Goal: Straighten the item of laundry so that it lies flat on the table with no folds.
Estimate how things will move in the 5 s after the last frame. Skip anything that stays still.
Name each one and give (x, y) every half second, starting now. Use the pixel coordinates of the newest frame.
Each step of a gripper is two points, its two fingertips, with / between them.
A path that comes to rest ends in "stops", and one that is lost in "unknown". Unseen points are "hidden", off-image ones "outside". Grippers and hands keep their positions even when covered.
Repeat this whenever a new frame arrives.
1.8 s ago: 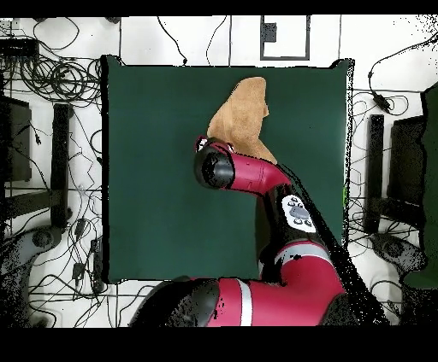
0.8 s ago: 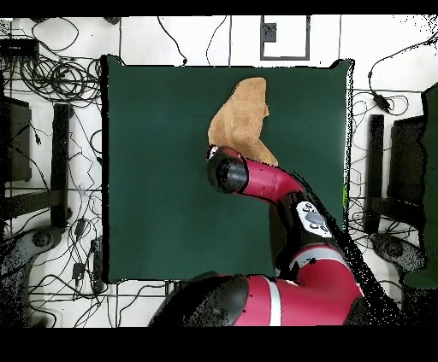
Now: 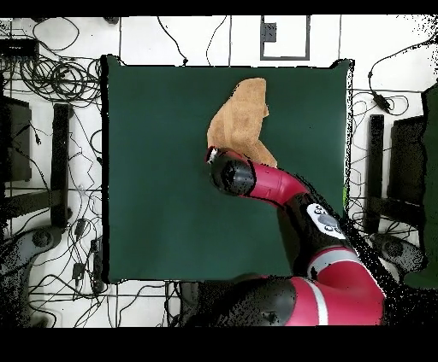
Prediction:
tan towel: (242, 132) (241, 132) (238, 132) (233, 130) (225, 129) (214, 128) (196, 128) (174, 130) (170, 133) (174, 135) (177, 137)
gripper: (216, 150)/(228, 154) (216, 149)/(227, 153) (210, 146)/(222, 150) (203, 142)/(214, 146) (193, 137)/(204, 140) (179, 133)/(191, 137) (160, 130)/(171, 134) (134, 132)/(146, 135) (123, 144)/(136, 146) (159, 155)/(172, 156) (192, 155)/(206, 157)

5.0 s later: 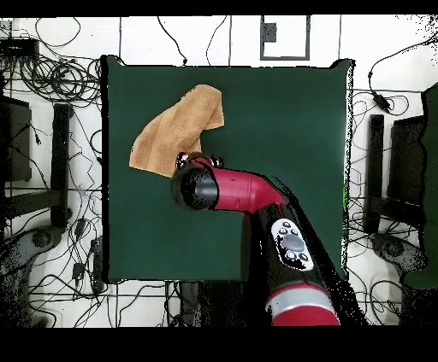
tan towel: (177, 137) (177, 137) (177, 137) (177, 137) (177, 137) (177, 137) (176, 137) (175, 136) (174, 135) (181, 134) (186, 131)
gripper: (194, 154)/(208, 157) (201, 144)/(216, 148) (212, 150)/(226, 154) (209, 157)/(222, 162) (206, 161)/(218, 166) (197, 169)/(209, 174) (189, 178)/(201, 181) (180, 179)/(192, 182) (173, 173)/(186, 174) (183, 162)/(197, 164) (194, 151)/(207, 153)

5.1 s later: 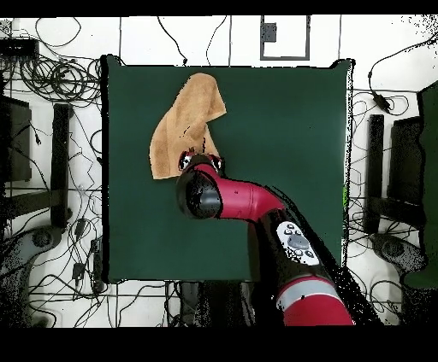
tan towel: (187, 130) (187, 130) (187, 130) (187, 131) (199, 144) (214, 153) (220, 154) (228, 152) (239, 149) (242, 152) (243, 153)
gripper: (196, 149)/(210, 152) (203, 150)/(203, 150) (203, 150)/(203, 150) (207, 155)/(207, 155) (220, 168)/(220, 168) (230, 169)/(230, 169) (234, 170)/(234, 170) (257, 168)/(257, 168) (279, 162)/(279, 162) (283, 163)/(283, 163) (286, 162)/(286, 162)

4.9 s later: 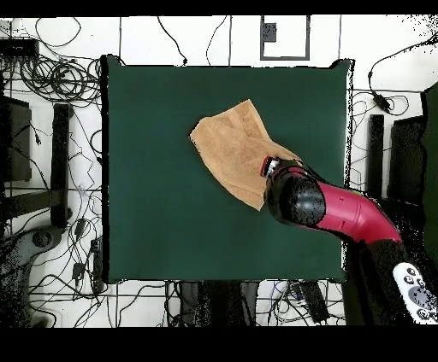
tan towel: (242, 153) (247, 154) (255, 155) stops
gripper: (282, 161)/(282, 161) (294, 169)/(294, 169) (304, 169)/(304, 169) (305, 164)/(305, 164) (297, 160)/(297, 160) (293, 162)/(293, 162) (294, 165)/(294, 165) (288, 163)/(302, 165) (288, 162)/(302, 164) (277, 167)/(291, 170) (258, 172)/(274, 178)

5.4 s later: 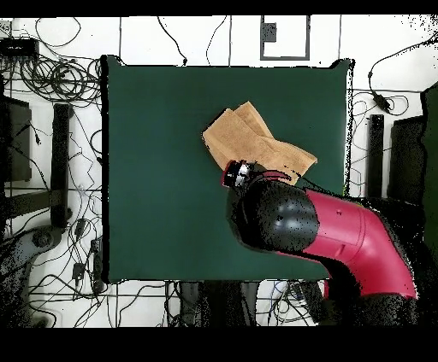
gripper: (247, 165)/(264, 171) (236, 166)/(253, 172) (234, 159)/(249, 165) (229, 165)/(242, 171) (223, 174)/(235, 180) (227, 181)/(239, 187) (252, 181)/(263, 187) (273, 178)/(284, 183) (266, 172)/(278, 175) (262, 171)/(274, 174) (266, 165)/(279, 168)

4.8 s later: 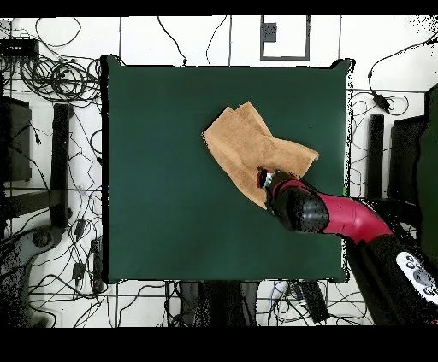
gripper: (264, 168)/(277, 171) (269, 160)/(283, 163) (272, 158)/(286, 160) (263, 158)/(277, 159) (264, 160)/(278, 161) (267, 170)/(281, 172) (271, 182)/(284, 185) (276, 182)/(290, 186) (274, 182)/(288, 185) (269, 186)/(282, 189) (267, 186)/(280, 190)

